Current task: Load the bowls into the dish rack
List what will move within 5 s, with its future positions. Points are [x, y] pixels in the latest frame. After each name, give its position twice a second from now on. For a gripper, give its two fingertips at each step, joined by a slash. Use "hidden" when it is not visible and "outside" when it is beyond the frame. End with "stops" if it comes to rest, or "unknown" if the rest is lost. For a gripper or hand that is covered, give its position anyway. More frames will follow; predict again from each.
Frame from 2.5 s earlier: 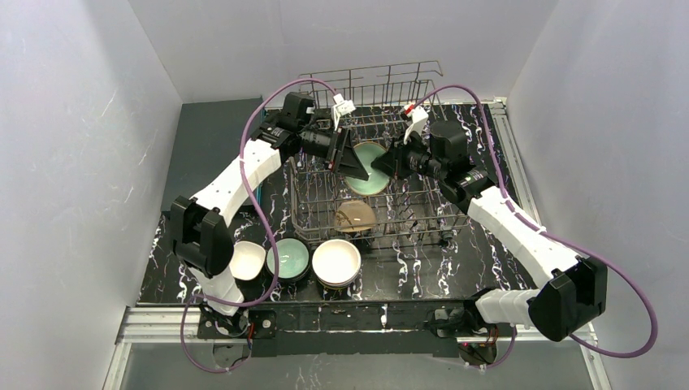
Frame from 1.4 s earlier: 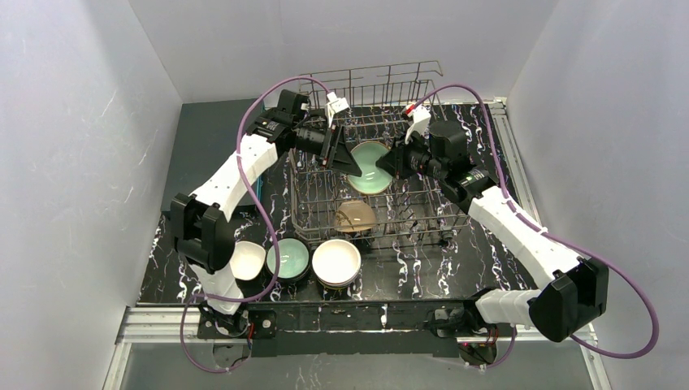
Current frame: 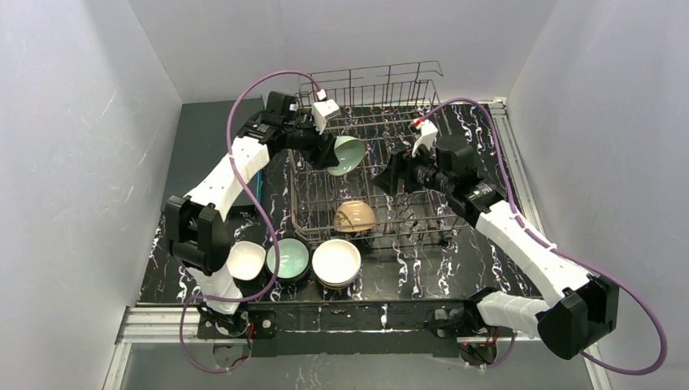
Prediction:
pale green bowl: [344, 155] [348, 161] [350, 168] [352, 175] [353, 182] [352, 183] [352, 185] stops
robot's left gripper: [329, 149]/[339, 163] [334, 151]/[341, 168] [337, 159]/[342, 178] [341, 166]/[344, 186] [341, 170]/[343, 190] [333, 162]/[340, 191] [324, 160]/[338, 192] [290, 183]/[320, 199] [267, 231]/[295, 225] [260, 255]/[278, 243] [276, 250]/[291, 243]
robot's right gripper: [373, 179]/[392, 172] [379, 190]/[398, 183] [380, 193]/[399, 186] [381, 193]/[400, 186] [381, 193]/[400, 186] [380, 193]/[399, 186] [377, 195]/[395, 189] [364, 190]/[383, 185] [364, 200]/[383, 195] [368, 200]/[387, 194] [370, 205]/[389, 200]

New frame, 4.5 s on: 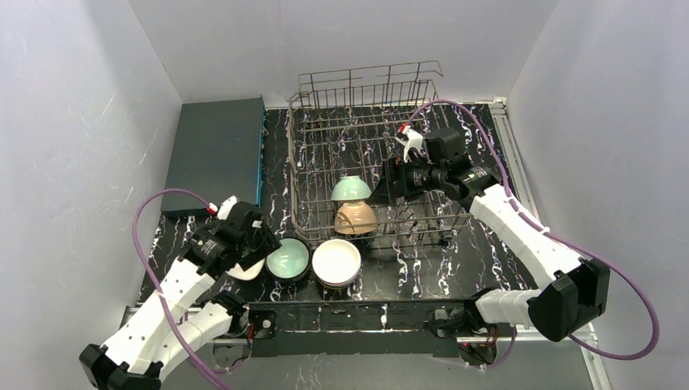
orange bowl with white inside: [336, 262] [336, 262] [336, 262] [335, 261] [333, 257] [326, 243] [332, 214] [339, 204] [345, 201] [357, 191] [365, 186]
robot's left gripper: [260, 256]/[278, 244] [280, 248]/[294, 241] [309, 258]/[322, 253] [313, 268]/[318, 266] [312, 262]/[315, 261] [306, 242]/[308, 242] [311, 209]/[314, 209] [313, 204]/[315, 203] [319, 197]/[329, 196] [319, 205]/[349, 201] [339, 206]/[358, 197]
robot's right gripper: [368, 200]/[387, 194] [370, 205]/[389, 200] [370, 205]/[389, 200] [370, 205]/[390, 199] [370, 205]/[390, 199] [365, 195]/[382, 190] [361, 186]/[375, 182] [346, 197]/[359, 197] [355, 202]/[355, 202] [370, 189]/[370, 189] [373, 186]/[373, 186]

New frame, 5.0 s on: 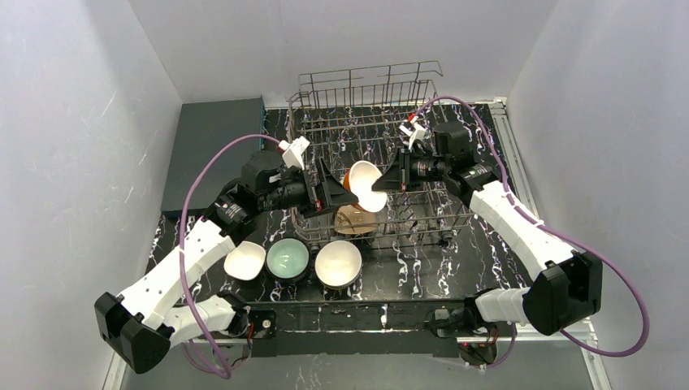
orange bowl with white inside: [365, 186] [365, 188] [364, 190] [364, 192] [357, 177] [352, 160] [347, 144] [347, 143] [349, 144] stops
robot's left gripper: [338, 207]/[358, 198] [347, 200]/[364, 187] [352, 197]/[364, 187] [351, 198]/[362, 189] [334, 176]/[347, 167] [337, 148]/[350, 145] [332, 139]/[345, 147] [331, 125]/[341, 140] [338, 137]/[346, 154] [337, 140]/[343, 158] [337, 140]/[341, 159]
robot's right gripper: [373, 186]/[373, 186] [372, 186]/[372, 186] [372, 189]/[372, 189] [368, 190]/[377, 188] [372, 189]/[389, 185] [377, 192]/[397, 188] [382, 195]/[403, 190] [384, 196]/[405, 191] stops

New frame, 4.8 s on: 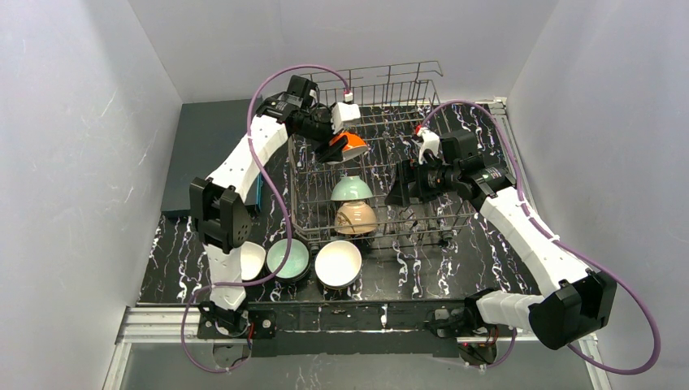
orange bowl with white inside: [348, 148] [346, 151] [349, 156] [351, 160] [351, 161] stops
robot's left gripper: [338, 140]/[342, 159] [337, 144]/[340, 163] [343, 150]/[344, 169] [345, 153]/[345, 172] [341, 148]/[342, 173] [337, 138]/[338, 166] [325, 130]/[336, 162] [295, 153]/[326, 173] [316, 226]/[340, 230] [342, 252]/[360, 259] [340, 268]/[359, 280]

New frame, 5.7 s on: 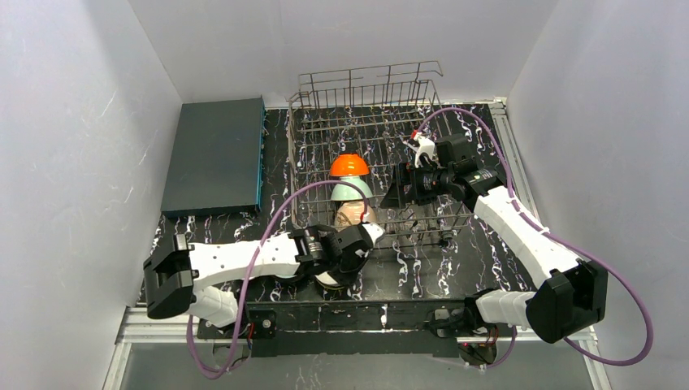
round white bowl: [336, 265] [336, 251] [337, 237] [337, 222] [336, 226] [336, 228] [340, 226] [347, 215] [364, 197] [376, 189] [376, 189]
robot's left gripper: [352, 279]/[354, 281] [347, 276]/[349, 277] [353, 251]/[354, 253] [341, 249]/[341, 252] [332, 255]/[332, 258] [328, 257]/[327, 260] [331, 254]/[330, 258] [327, 215]/[325, 249] [304, 188]/[326, 225] [312, 197]/[347, 209] [338, 210]/[363, 201]
robot's right gripper: [381, 204]/[402, 200] [381, 204]/[402, 200] [377, 197]/[396, 193] [373, 193]/[388, 190] [355, 207]/[367, 197] [342, 227]/[354, 214] [343, 222]/[345, 220] [348, 217]/[348, 217] [375, 194]/[375, 194] [388, 188]/[388, 188] [389, 189]/[389, 189]

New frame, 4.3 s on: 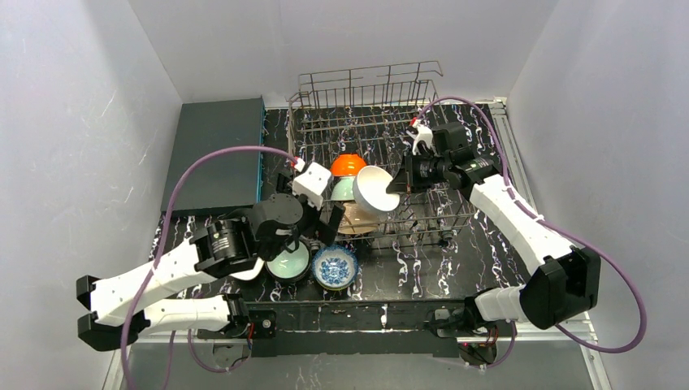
robot's left gripper: [307, 191]/[342, 213] [329, 205]/[358, 201] [347, 210]/[367, 196] [349, 208]/[368, 192] [354, 205]/[369, 194] [356, 204]/[372, 194] [350, 209]/[371, 197] [352, 209]/[368, 199] [350, 208]/[367, 199] [347, 211]/[367, 201] [357, 211]/[372, 202]

